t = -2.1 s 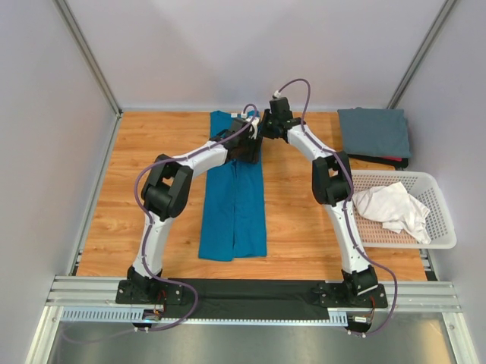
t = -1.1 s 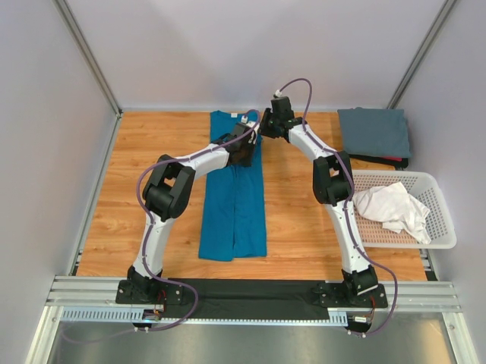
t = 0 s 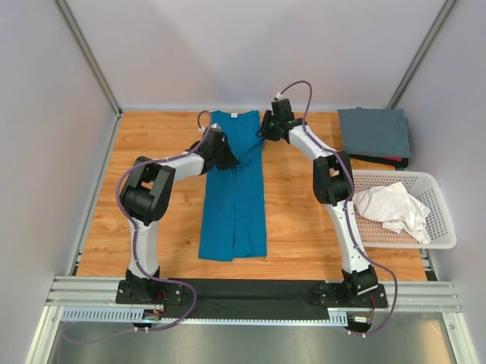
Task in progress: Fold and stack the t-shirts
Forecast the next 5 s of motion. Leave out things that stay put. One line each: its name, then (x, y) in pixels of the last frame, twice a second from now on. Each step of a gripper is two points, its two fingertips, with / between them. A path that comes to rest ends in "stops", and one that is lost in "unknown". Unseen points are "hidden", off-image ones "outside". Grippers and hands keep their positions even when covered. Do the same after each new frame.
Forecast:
robot's left gripper: (239, 163)/(239, 163) (241, 161)/(241, 161) (239, 162)/(239, 162) (237, 164)/(237, 164) (230, 165)/(238, 159) (216, 155)/(228, 150) (199, 225)/(210, 220) (196, 251)/(205, 246) (197, 256)/(205, 252) (199, 255)/(199, 255) (198, 249)/(198, 249)
robot's right gripper: (260, 134)/(265, 136) (262, 138)/(267, 140) (260, 133)/(260, 133) (248, 128)/(248, 128) (236, 131)/(251, 135) (244, 118)/(264, 122) (261, 215)/(281, 220) (259, 246)/(273, 249) (259, 252)/(268, 254) (262, 255)/(264, 255) (262, 250)/(262, 250)

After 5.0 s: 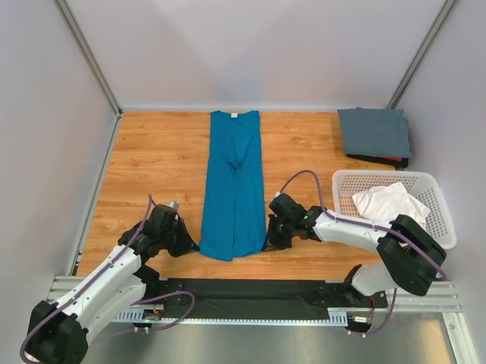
teal t-shirt: (234, 187) (234, 171) (234, 163) (234, 160) (234, 158) stops
robot's left gripper: (198, 249)/(198, 249) (200, 215)/(200, 215) (204, 181)/(204, 181) (207, 166)/(207, 166) (208, 167)/(208, 167) (210, 166)/(210, 166) (209, 157)/(209, 157) (208, 158)/(216, 156) (208, 153)/(217, 148) (229, 158)/(229, 158) (230, 156)/(230, 156)
robot's right gripper: (262, 250)/(262, 250) (261, 213)/(261, 213) (260, 182)/(260, 182) (257, 165)/(257, 165) (259, 165)/(259, 165) (259, 165)/(259, 165) (260, 158)/(260, 158) (254, 154)/(263, 158) (251, 150)/(255, 151) (251, 158)/(251, 158) (256, 158)/(256, 158)

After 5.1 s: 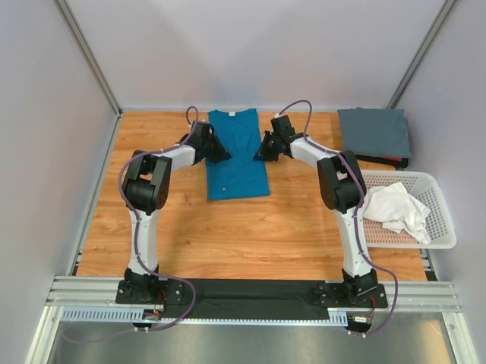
teal t-shirt: (237, 155) (237, 155) (237, 155) (237, 155) (237, 155) (237, 155) (237, 155) (237, 155) (236, 156) (245, 177) (248, 201)
robot's left gripper: (230, 156)/(230, 156) (228, 145)/(228, 145) (228, 149)/(228, 149) (224, 164)/(224, 164) (220, 158)/(220, 158) (202, 191)/(215, 185) (206, 200)/(214, 196) (208, 199)/(214, 196) (211, 199)/(211, 199) (214, 220)/(214, 220) (211, 245)/(211, 245)
robot's right gripper: (256, 158)/(256, 158) (254, 149)/(254, 149) (240, 147)/(240, 147) (243, 158)/(243, 158) (244, 147)/(254, 151) (262, 186)/(283, 191) (262, 191)/(278, 197) (261, 190)/(271, 194) (265, 193)/(265, 193) (275, 219)/(275, 219) (285, 243)/(285, 243)

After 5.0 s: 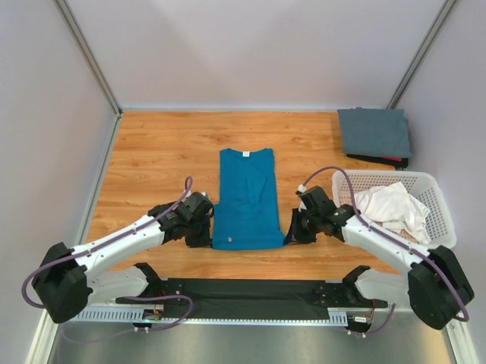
teal t-shirt: (248, 201) (246, 195) (246, 189) (246, 188) (247, 183) (246, 178) (246, 177) stops
robot's left gripper: (211, 245)/(211, 245) (206, 224)/(206, 224) (207, 193)/(207, 193) (210, 183)/(210, 183) (211, 171)/(211, 171) (212, 164)/(212, 164) (208, 162)/(215, 159) (217, 139)/(217, 139) (222, 160)/(222, 160) (222, 153)/(222, 153) (210, 139)/(227, 135)
robot's right gripper: (285, 243)/(285, 243) (286, 219)/(286, 219) (284, 188)/(284, 188) (282, 175)/(282, 175) (279, 160)/(279, 160) (274, 150)/(274, 150) (266, 145)/(275, 148) (266, 135)/(266, 135) (264, 155)/(264, 155) (267, 146)/(267, 146) (264, 137)/(284, 143)

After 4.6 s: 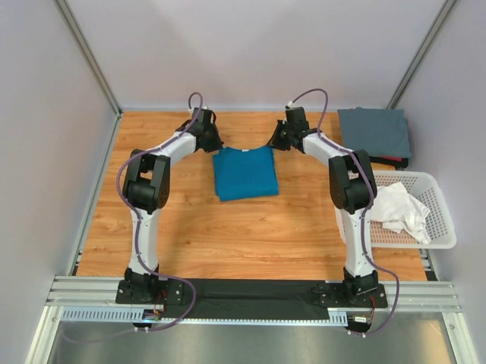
teal t-shirt: (245, 174) (245, 174) (245, 174) (245, 174) (255, 168) (282, 156) (303, 146) (315, 140) (327, 134) (336, 127) (339, 122)
robot's left gripper: (222, 147)/(222, 147) (205, 140)/(222, 135) (197, 167)/(215, 163) (192, 172)/(211, 168) (189, 170)/(208, 166) (176, 167)/(199, 163) (172, 168)/(196, 164) (172, 169)/(196, 165) (173, 171)/(197, 167) stops
robot's right gripper: (268, 145)/(268, 145) (265, 146)/(285, 151) (263, 166)/(281, 170) (263, 165)/(273, 169) (273, 167)/(273, 167) (308, 132)/(308, 132) (317, 128)/(317, 128) (330, 116)/(330, 116) (339, 110)/(339, 110) (344, 105)/(344, 105) (348, 97)/(348, 97)

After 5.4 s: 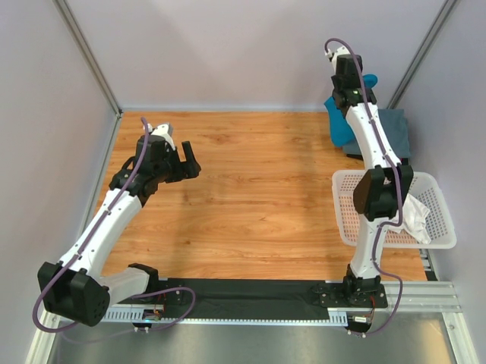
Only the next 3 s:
teal t-shirt: (350, 113) (364, 123) (372, 126) (377, 128) stops
robot's left gripper: (176, 172)/(200, 167) (178, 176)/(201, 171) (184, 174)/(206, 167) (184, 175)/(205, 168) (167, 155)/(190, 148) (136, 157)/(160, 148) (148, 190)/(169, 180)
robot's right gripper: (362, 90)/(362, 90) (384, 104)/(384, 104) (400, 114)/(400, 114) (398, 103)/(425, 98) (375, 100)/(405, 107) (363, 130)/(389, 140) (345, 180)/(364, 192)

